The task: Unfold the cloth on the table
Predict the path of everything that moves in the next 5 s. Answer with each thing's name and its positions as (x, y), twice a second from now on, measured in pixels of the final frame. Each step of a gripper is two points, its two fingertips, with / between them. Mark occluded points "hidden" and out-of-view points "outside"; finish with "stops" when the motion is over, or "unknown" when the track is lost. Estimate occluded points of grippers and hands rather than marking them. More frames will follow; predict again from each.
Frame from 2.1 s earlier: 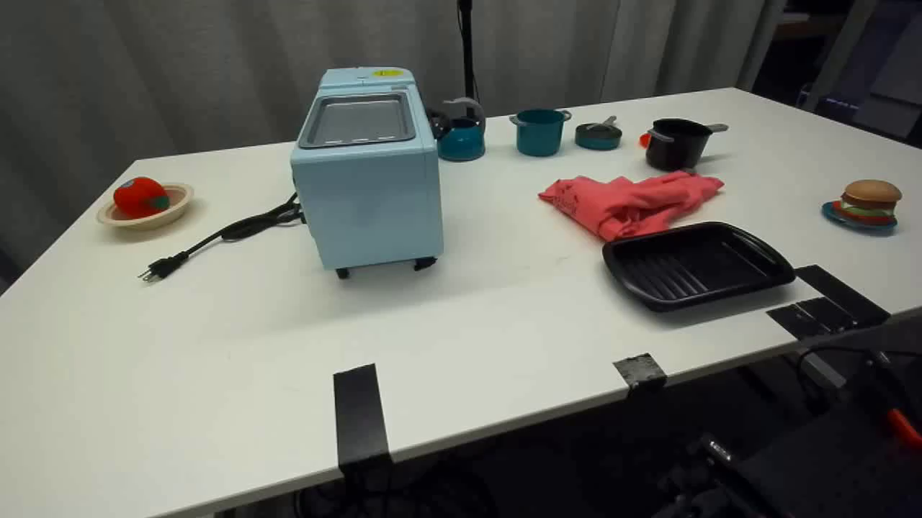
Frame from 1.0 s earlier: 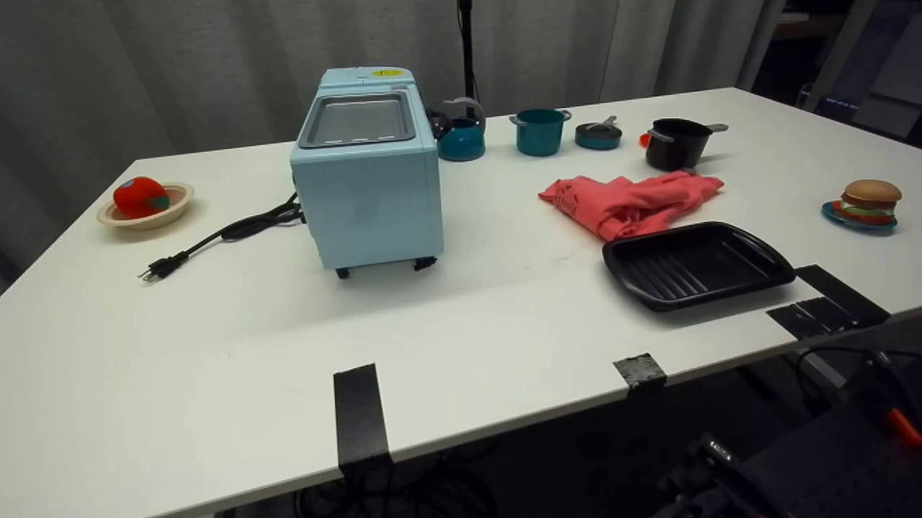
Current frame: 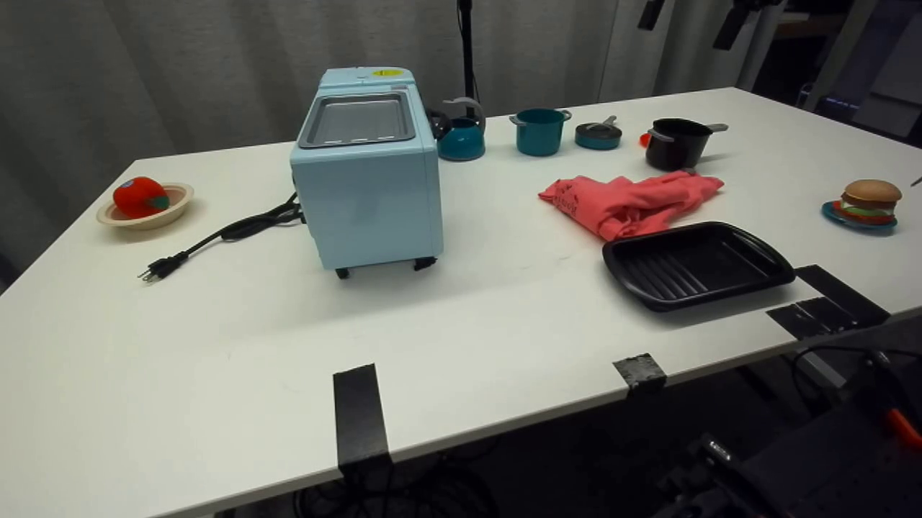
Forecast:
gripper: (721, 49)/(651, 33) (689, 94)/(629, 83) (687, 104)/(633, 95) (686, 107)/(631, 99) (685, 115)/(631, 107) (681, 166)/(630, 160) (677, 201)/(627, 196) (671, 208)/(637, 205) (653, 197)/(649, 196) (635, 186)/(633, 186) (588, 178)/(586, 178)

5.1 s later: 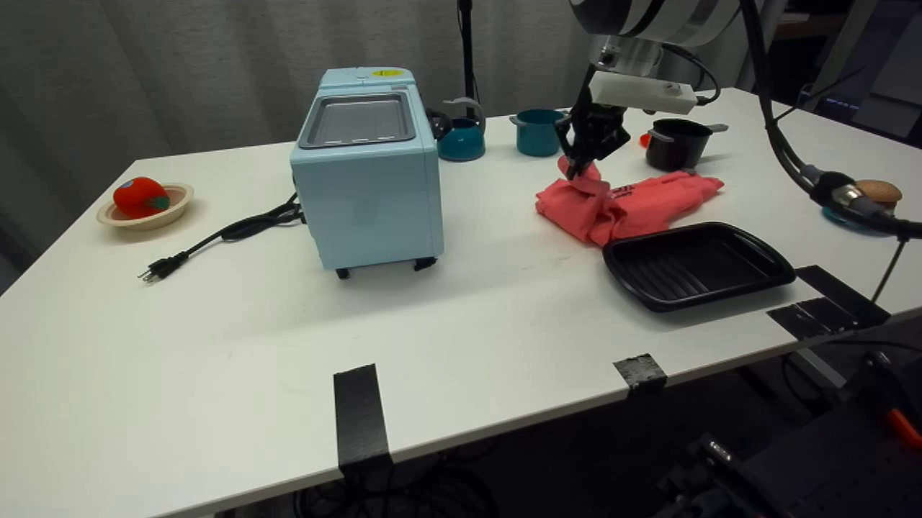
red cloth: (624, 204) (601, 200) (572, 207) (568, 221) stops
gripper: (573, 178)/(571, 178) (524, 169)/(522, 169) (490, 167)/(485, 167) (514, 159)/(483, 157) (563, 151)/(520, 148) (582, 179)/(541, 177) (586, 201)/(546, 198) (574, 212)/(545, 209) (559, 211)/(554, 210) (559, 199)/(553, 199) (542, 204)/(536, 205)

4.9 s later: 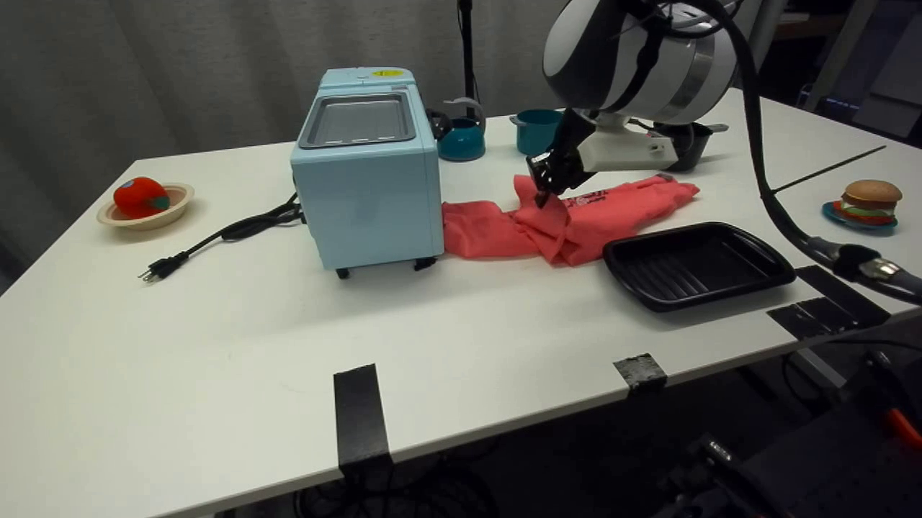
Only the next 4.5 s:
gripper: (544, 204)/(539, 204) (514, 203)/(508, 204) (490, 203)/(475, 206) (517, 201)/(479, 203) (583, 156)/(543, 153) (634, 122)/(593, 116) (662, 98)/(618, 91) (675, 90)/(631, 82) stops

